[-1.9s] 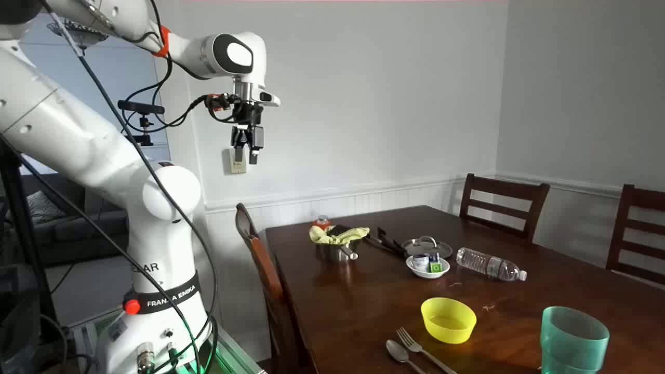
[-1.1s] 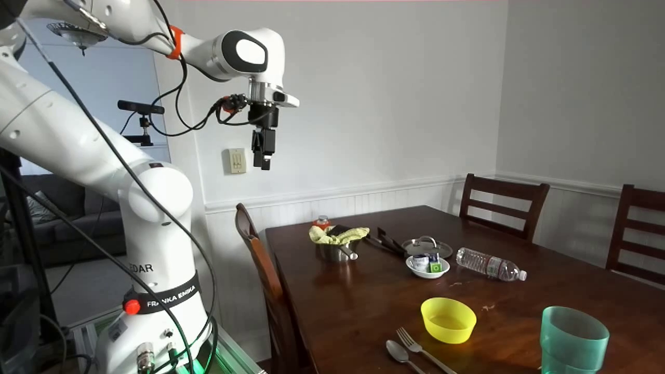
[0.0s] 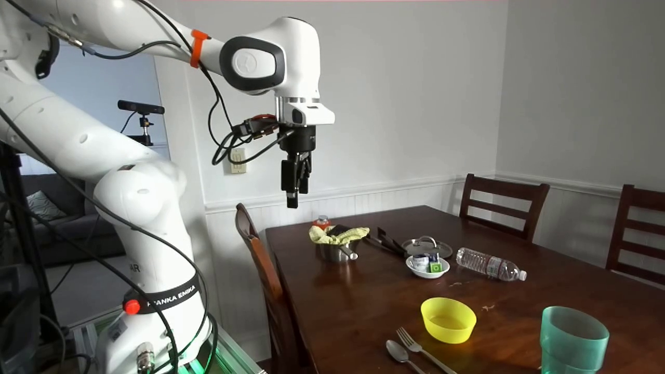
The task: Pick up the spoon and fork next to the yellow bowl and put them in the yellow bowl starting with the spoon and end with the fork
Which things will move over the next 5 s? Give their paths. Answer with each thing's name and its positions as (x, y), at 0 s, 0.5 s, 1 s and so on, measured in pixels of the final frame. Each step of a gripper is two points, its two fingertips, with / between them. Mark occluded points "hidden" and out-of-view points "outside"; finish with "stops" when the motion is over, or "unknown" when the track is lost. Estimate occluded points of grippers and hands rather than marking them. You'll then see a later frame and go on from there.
metal spoon: (408, 359) (408, 359) (408, 359) (408, 359) (408, 359) (408, 359) (408, 359) (408, 360) (407, 362) (406, 362) (418, 346)
gripper: (294, 207)/(304, 194) (303, 227)/(320, 211) (335, 275)/(362, 258) (352, 312)/(378, 295) (351, 315)/(379, 299) (374, 347)/(402, 329) (387, 370)/(413, 350) (392, 373)/(417, 352) outside/(416, 367) outside/(413, 372) (414, 360)/(416, 358)

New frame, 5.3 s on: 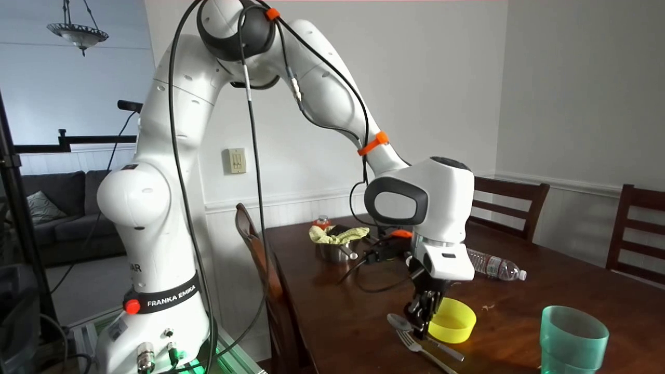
metal spoon: (424, 337) (429, 310) (436, 310) (437, 314) stops
gripper: (420, 337)/(422, 335) (425, 312)/(427, 310) (434, 312)/(435, 311) (434, 316)/(436, 314) (437, 315)/(438, 313) (437, 315)/(439, 313) (435, 322)/(442, 312) (435, 318)/(448, 300) (421, 325)/(439, 307) (408, 341)/(433, 322) (403, 349)/(430, 330)

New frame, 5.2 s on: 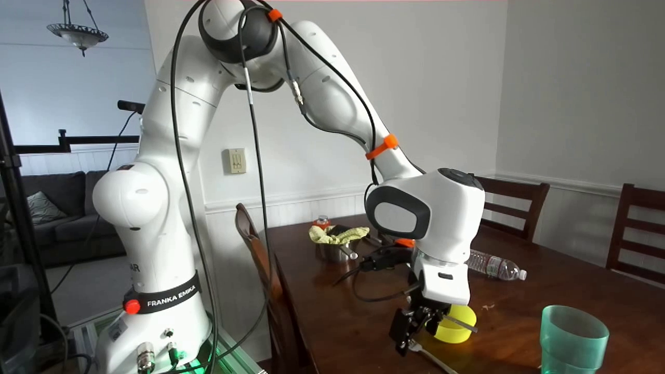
metal fork: (426, 352) (426, 352) (426, 352) (426, 352) (423, 356) (423, 355) (428, 341) (432, 325) (435, 323) (449, 311) (449, 300)
gripper: (401, 353)/(429, 335) (404, 363)/(431, 344) (412, 365)/(436, 343) (415, 366)/(432, 349) (421, 362)/(426, 357) (422, 361)/(425, 359) (419, 341)/(421, 339) (422, 321)/(424, 319) (421, 323)/(423, 321) (438, 310)/(440, 308) (439, 300)/(441, 298)

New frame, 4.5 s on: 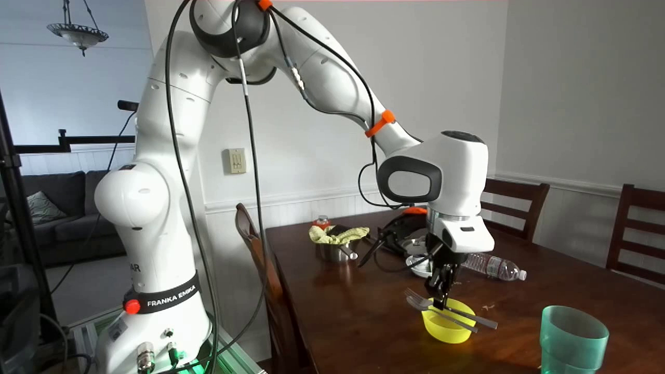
gripper: (439, 309)/(441, 306) (439, 300)/(440, 298) (439, 299)/(441, 297) (443, 299)/(445, 297) (443, 302)/(445, 300) (444, 303)/(446, 301) (444, 304)/(445, 302) (441, 307)/(446, 300) (438, 309)/(451, 293) (442, 304)/(457, 286) (454, 290)/(462, 271)

